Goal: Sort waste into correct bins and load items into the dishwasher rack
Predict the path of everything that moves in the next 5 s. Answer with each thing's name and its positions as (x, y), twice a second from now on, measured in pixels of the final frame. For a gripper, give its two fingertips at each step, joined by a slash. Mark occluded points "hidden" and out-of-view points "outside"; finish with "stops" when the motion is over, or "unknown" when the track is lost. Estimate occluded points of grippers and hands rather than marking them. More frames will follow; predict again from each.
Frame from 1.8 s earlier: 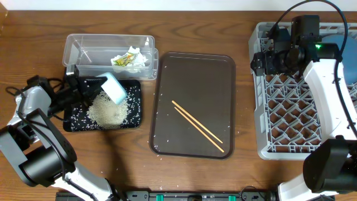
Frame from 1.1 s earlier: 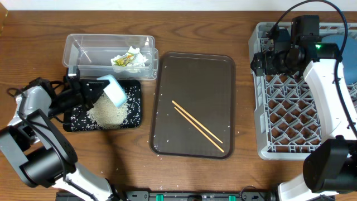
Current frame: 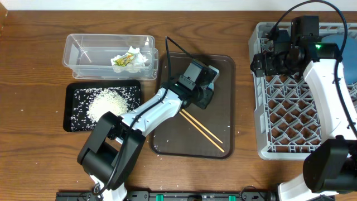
small light blue bowl: (205, 82) (205, 82) (230, 63) (255, 43) (279, 24) (283, 40) (282, 57) hidden hidden hidden (281, 64)
robot's left gripper: (206, 92)/(209, 94) (165, 94)/(180, 98) (137, 103)/(153, 104) (137, 103)/(153, 104) (137, 103)/(153, 104) (137, 103)/(154, 104) (137, 103)/(154, 104) (137, 103)/(154, 104) (137, 103)/(154, 104) (128, 105)/(145, 103) (103, 110)/(119, 103)
robot's right gripper: (251, 67)/(275, 64) (240, 61)/(262, 56) (212, 79)/(224, 76) (220, 73)/(220, 73) (318, 21)/(318, 21) (331, 47)/(331, 47) (307, 58)/(307, 58) (290, 67)/(295, 67) (248, 59)/(270, 58) (200, 116)/(213, 106) (199, 129)/(209, 120)

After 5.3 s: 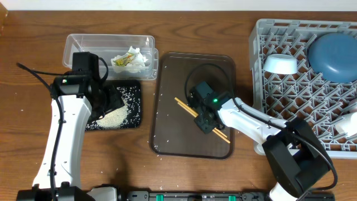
wooden chopstick: (201, 118) (206, 112) (205, 111) (205, 106) (211, 98) (224, 92) (260, 94) (272, 96) (267, 101) (264, 95) (264, 95)
wooden chopstick: (204, 123) (208, 117) (200, 119) (189, 121) (184, 123) (181, 124) stops
robot's right gripper: (204, 125)/(210, 120) (210, 120)/(210, 119) (204, 112)/(210, 108) (203, 113)/(209, 109) (206, 115)/(206, 115) (234, 91)/(234, 91) (261, 99)/(261, 99) (274, 101)/(274, 101) (267, 107)/(269, 107) (244, 86)/(255, 85) (193, 121)/(202, 113)

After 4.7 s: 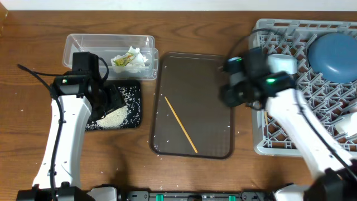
wooden chopstick: (181, 124) (181, 124) (190, 116) (199, 108) (255, 80) (271, 84) (268, 92) (266, 100) (265, 104) stops
robot's left gripper: (106, 110)/(122, 102) (106, 110)/(122, 102) (106, 110)/(122, 102) (106, 110)/(122, 102) (106, 110)/(122, 102) (106, 110)/(122, 102) (106, 110)/(122, 102) (106, 111)/(127, 101) (133, 103)/(156, 106) (123, 116)/(148, 119) (114, 118)/(143, 126)
robot's right gripper: (218, 98)/(230, 93) (186, 132)/(195, 124) (191, 129)/(191, 129) (206, 112)/(206, 112) (257, 91)/(257, 91) (270, 95)/(270, 95) (266, 108)/(270, 108) (263, 103)/(269, 104) (261, 73)/(278, 74) (269, 94)/(283, 96) (265, 108)/(294, 111)

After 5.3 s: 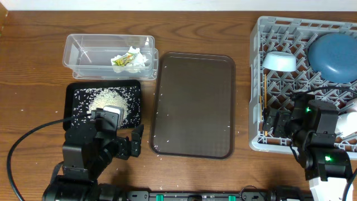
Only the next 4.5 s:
robot's left gripper: (113, 118)/(143, 126) (113, 118)/(143, 126) (113, 119)/(143, 126) (113, 119)/(143, 126) (113, 119)/(143, 126) (110, 118)/(140, 125) (109, 114)/(137, 118) stops
robot's right gripper: (264, 110)/(294, 114) (265, 110)/(295, 114) (272, 112)/(305, 114) (267, 115)/(297, 116) stops

